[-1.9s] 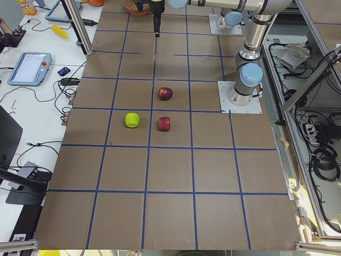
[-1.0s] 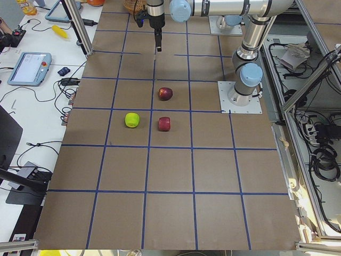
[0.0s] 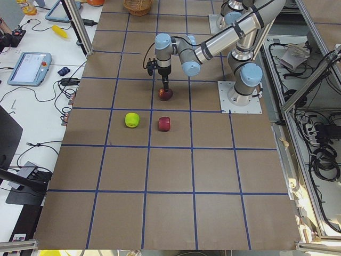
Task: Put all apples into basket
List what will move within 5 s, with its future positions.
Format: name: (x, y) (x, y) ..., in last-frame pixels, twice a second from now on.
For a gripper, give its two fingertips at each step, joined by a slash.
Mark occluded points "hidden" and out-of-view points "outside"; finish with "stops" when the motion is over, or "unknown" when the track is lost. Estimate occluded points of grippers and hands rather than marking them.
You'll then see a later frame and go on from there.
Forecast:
red-yellow apple: (165, 94) (164, 93) (164, 92) (162, 81) (159, 67) (157, 54) stops
robot's left gripper: (166, 92)/(165, 82) (166, 97)/(165, 87) (165, 97)/(164, 88) (159, 83)/(157, 74) (157, 61)/(154, 53) (158, 53)/(155, 45) (156, 54)/(152, 44) (153, 64)/(150, 54) (155, 85)/(156, 74) (157, 112)/(159, 100) (162, 124)/(164, 112)
robot's right gripper: outside outside outside outside outside outside outside (161, 3)/outside (155, 28)/(152, 20) (157, 47)/(154, 40) (158, 52)/(155, 46)

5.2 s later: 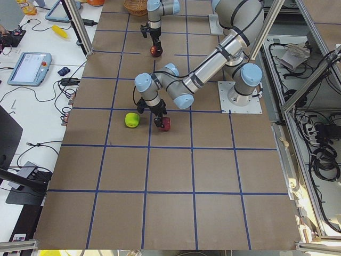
dark red apple: (164, 124) (161, 112) (157, 100) (154, 88) (153, 69) (153, 51) stops
robot's left gripper: (164, 127)/(166, 115) (165, 130)/(167, 118) (164, 126)/(166, 116) (155, 96)/(155, 86) (154, 69)/(151, 62) (156, 56)/(152, 49) (159, 56)/(155, 49) (155, 54)/(149, 45) (149, 62)/(145, 53) (146, 82)/(146, 71) (141, 107)/(142, 94)
robot's right gripper: (159, 54)/(155, 47) (158, 54)/(155, 48) (151, 31)/(150, 24) outside outside outside outside outside outside (142, 19)/(141, 12) (151, 43)/(148, 36)

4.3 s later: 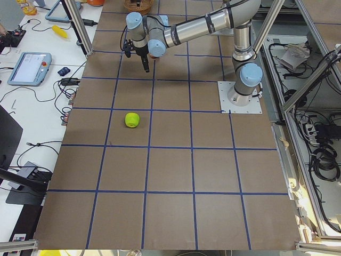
dark red apple: (155, 52) (155, 52) (155, 52) (154, 50) (149, 40) (143, 31) (141, 26) hidden hidden hidden hidden
green apple: (132, 120) (132, 120) (132, 120) (133, 118) (135, 111) (138, 104) (144, 85) (151, 61) (155, 50) stops
robot's left gripper: (148, 72)/(146, 62) (144, 98)/(145, 86) (135, 114)/(138, 101) (128, 125)/(132, 112) (128, 127)/(132, 115) (132, 120)/(135, 110) (143, 93)/(143, 84) (151, 65)/(149, 58) (156, 55)/(153, 49) (156, 55)/(153, 47) (152, 44)/(150, 35)
robot's right gripper: (139, 7)/(138, 0) (148, 35)/(146, 27) (154, 50)/(151, 43) (155, 56)/(152, 48) (156, 59)/(152, 51) (150, 51)/(148, 45) (133, 17)/(134, 10) (133, 0)/outside (135, 0)/outside (138, 1)/outside outside

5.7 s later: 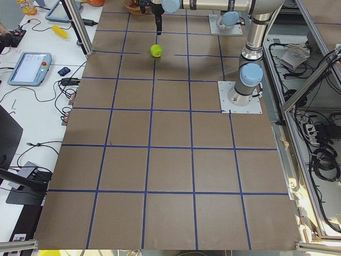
green apple: (156, 51) (156, 51) (156, 51) (155, 50) (154, 49) (153, 47) (148, 35) (141, 12) (138, 2) stops
robot's left gripper: (159, 35)/(158, 25) (164, 40)/(166, 31) (165, 42)/(167, 32) (163, 35)/(165, 25) stops
robot's right gripper: (139, 5)/outside (145, 28)/(146, 21) (153, 47)/(153, 39) (155, 56)/(154, 48) (155, 58)/(154, 50) (155, 57)/(155, 50) (145, 42)/(145, 36) (136, 12)/(138, 6) (138, 2)/outside (137, 4)/outside (139, 5)/outside

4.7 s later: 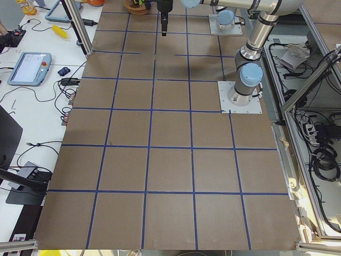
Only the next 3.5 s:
robot's right gripper: (138, 5)/outside (139, 4)/outside outside outside outside outside outside outside

